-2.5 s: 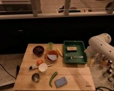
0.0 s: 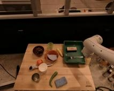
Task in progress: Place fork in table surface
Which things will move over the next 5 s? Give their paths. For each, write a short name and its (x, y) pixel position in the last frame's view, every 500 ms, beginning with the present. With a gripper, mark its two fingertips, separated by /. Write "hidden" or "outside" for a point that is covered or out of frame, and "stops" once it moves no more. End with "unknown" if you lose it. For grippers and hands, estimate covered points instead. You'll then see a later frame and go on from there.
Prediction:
robot's right gripper: (87, 65)/(82, 53) (86, 64)/(82, 52) (86, 62)/(81, 51) (86, 62)/(81, 51) (86, 61)/(80, 51) (86, 61)/(80, 51) (86, 61)/(80, 51) (86, 61)/(80, 52) (86, 61)/(79, 52) (83, 61)/(76, 53) (81, 63)/(75, 54)

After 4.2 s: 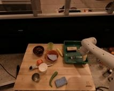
metal fork: (76, 57) (76, 57) (76, 58) (76, 58) (76, 59) (77, 59) (77, 59) (78, 59) (78, 59) (79, 60) (79, 60)
robot's right gripper: (84, 61)/(77, 52) (82, 62)/(76, 53) (81, 63)/(74, 55) (78, 63)/(73, 57) (76, 60)/(74, 59) (75, 60)/(75, 60) (76, 60)/(76, 59) (77, 57)/(76, 57) (77, 56)/(77, 55) (79, 56)/(78, 56) (80, 58)/(79, 57)

